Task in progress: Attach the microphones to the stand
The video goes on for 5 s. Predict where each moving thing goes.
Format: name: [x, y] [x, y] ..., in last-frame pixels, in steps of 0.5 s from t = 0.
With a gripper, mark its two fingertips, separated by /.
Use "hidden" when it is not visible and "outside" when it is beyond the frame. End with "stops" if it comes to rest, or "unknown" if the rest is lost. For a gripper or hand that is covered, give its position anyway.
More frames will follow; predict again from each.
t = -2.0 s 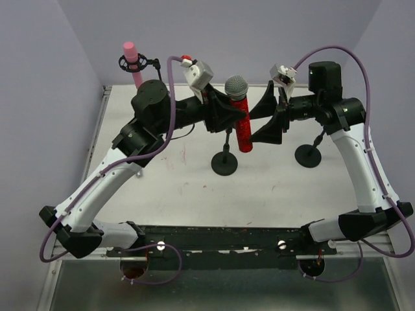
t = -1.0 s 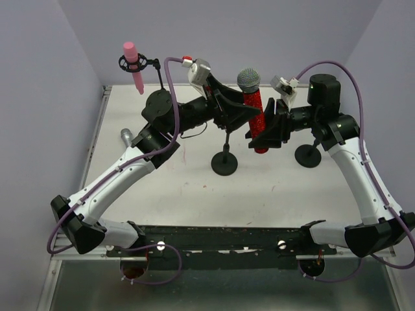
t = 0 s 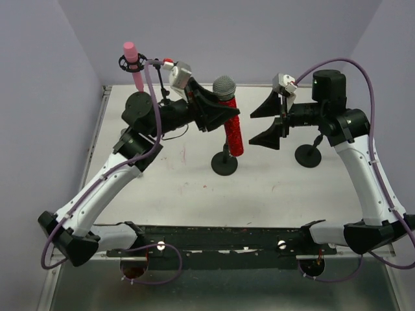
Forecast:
red microphone: [230, 115] [198, 148] [184, 160] [184, 160] [187, 147] [196, 116] [210, 113] [218, 117] [219, 116] [220, 116] [225, 114]
robot's left gripper: [235, 102]/[239, 110] [192, 147]/[198, 157] [189, 150]/[195, 159] [189, 150]/[195, 160] [188, 148]/[194, 157] [200, 104]/[207, 113] [219, 102]/[225, 110] [223, 105]/[229, 113] [224, 105]/[230, 113] [223, 103]/[231, 114] [210, 94]/[227, 111]
robot's right gripper: [249, 140]/[250, 116] [244, 138]/[243, 112] [235, 133]/[234, 111] [232, 132]/[230, 111] [232, 126]/[231, 118] [232, 126]/[231, 119] [232, 127]/[230, 119] [231, 127]/[230, 120] [232, 133]/[230, 118] [234, 143]/[231, 122] [236, 152]/[236, 132]

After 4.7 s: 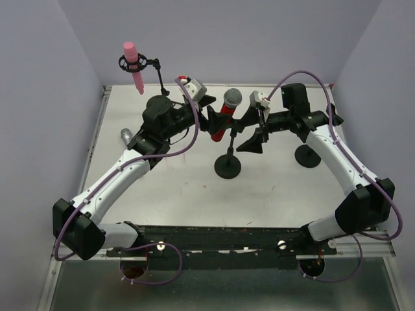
red microphone: [226, 114] [225, 114] [224, 114] [223, 108] [202, 76] [192, 60] stops
black round-base microphone stand: [230, 150] [230, 150] [230, 150] [228, 150] [213, 120] [204, 103] stops
robot's left gripper: [217, 99]/[231, 114] [194, 99]/[213, 117] [157, 147]/[178, 161] [146, 155]/[169, 165] [139, 154]/[164, 163] [133, 153]/[158, 160] [132, 153]/[157, 160] [131, 153]/[156, 161] [135, 154]/[160, 163] [138, 155]/[163, 165] [139, 156]/[163, 168]
robot's right gripper: [236, 149]/[234, 127] [235, 154]/[235, 134] [231, 151]/[233, 135] [226, 144]/[226, 141] [209, 114]/[209, 113] [196, 92]/[197, 92] [193, 100]/[197, 93] [197, 108]/[206, 94] [215, 132]/[221, 114] [265, 142]/[273, 121] [277, 152]/[290, 138]

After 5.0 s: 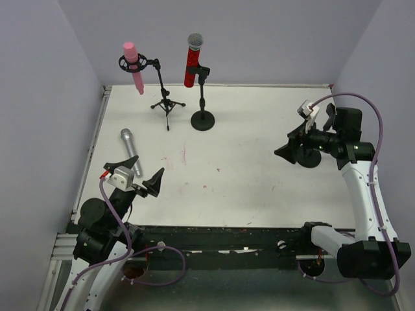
black round-base microphone stand: [318, 139] [318, 139] [318, 139] [317, 138] [314, 137] [281, 138] [248, 151] [237, 160] [238, 163] stops
robot's left gripper: [139, 156]/[163, 167] [140, 157]/[164, 170] [140, 158]/[163, 170] [140, 157]/[164, 170] [140, 157]/[164, 170] [141, 157]/[164, 170] [143, 156]/[166, 168] [143, 155]/[167, 166] [143, 155]/[166, 164] [143, 154]/[164, 152] [130, 157]/[147, 147]
robot's right gripper: [275, 151]/[288, 135] [300, 148]/[321, 145] [314, 138]/[330, 139] [318, 131]/[327, 131] [317, 129]/[321, 129] [287, 128]/[289, 126] [237, 144]/[237, 142] [234, 155]/[234, 150] [242, 162]/[245, 141] [256, 156]/[265, 136] [258, 154]/[267, 136]

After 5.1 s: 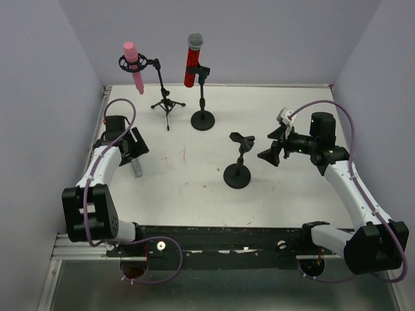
silver microphone: [132, 152] [132, 152] [132, 152] [131, 150] [138, 143] [157, 137] [210, 112] [246, 101] [261, 99] [265, 102] [264, 109]
robot's left gripper: [130, 159]/[146, 151] [131, 167]/[141, 162] [131, 171]/[141, 166] [133, 170]/[139, 167] [142, 164]/[148, 161] [163, 165]/[168, 166] [210, 146]/[213, 151] [249, 135]/[253, 139] [264, 132]/[269, 136] [249, 134]/[262, 148] [234, 100]/[247, 117]
robot's right gripper: [258, 154]/[268, 136] [259, 154]/[269, 135] [259, 153]/[270, 135] [262, 153]/[273, 134] [267, 150]/[282, 132] [271, 130]/[284, 108] [256, 132]/[258, 114] [257, 127]/[254, 113] [256, 124]/[252, 118] [257, 128]/[254, 122] [256, 135]/[254, 129]

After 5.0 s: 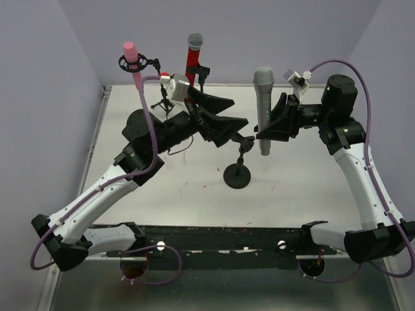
silver microphone: [264, 110] [265, 111] [265, 111] [249, 111] [212, 141] [187, 168] [185, 170] [190, 160] [210, 138] [222, 125] [226, 124]
robot's left gripper: [233, 100]/[246, 117] [260, 101]/[274, 113] [264, 96]/[274, 104] [263, 97]/[269, 101] [209, 126]/[214, 136] [190, 166]/[196, 174] [188, 161]/[193, 170] [189, 159]/[195, 168] [217, 122]/[222, 131] [228, 116]/[232, 124] [228, 113]/[232, 122]
robot's right gripper: [256, 135]/[254, 129] [257, 136]/[255, 130] [257, 136]/[255, 130] [257, 143]/[254, 127] [259, 156]/[261, 131] [253, 157]/[255, 134] [242, 159]/[243, 137] [242, 150]/[242, 143] [243, 153]/[243, 143] [243, 158]/[242, 140] [243, 152]/[243, 143]

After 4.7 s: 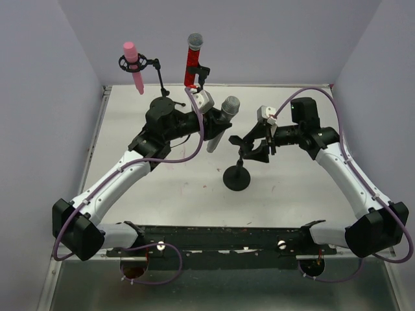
silver microphone: [223, 123] [228, 125] [233, 127] [232, 131] [233, 128] [231, 128] [232, 132] [235, 135] [236, 137] [234, 144] [234, 144]
black round-base microphone stand: [238, 166] [237, 166] [237, 167] [237, 168] [239, 170] [239, 170] [237, 171] [236, 172] [235, 175] stops
robot's left gripper: [227, 115]/[232, 123] [232, 115]/[236, 124] [242, 121]/[245, 129] [239, 124]/[243, 133] [239, 118]/[243, 127] [236, 119]/[241, 127] [235, 120]/[240, 128] [240, 126]/[244, 133] [241, 127]/[246, 134] [228, 124]/[241, 144] [201, 128]/[218, 147]
robot's right gripper: [243, 157]/[243, 139] [243, 152]/[243, 143] [243, 154]/[243, 144] [244, 155]/[243, 145] [244, 162]/[243, 143] [245, 161]/[245, 144] [245, 155]/[245, 149] [244, 156]/[244, 149] [244, 162]/[244, 147] [245, 169]/[246, 148] [246, 179]/[244, 157]

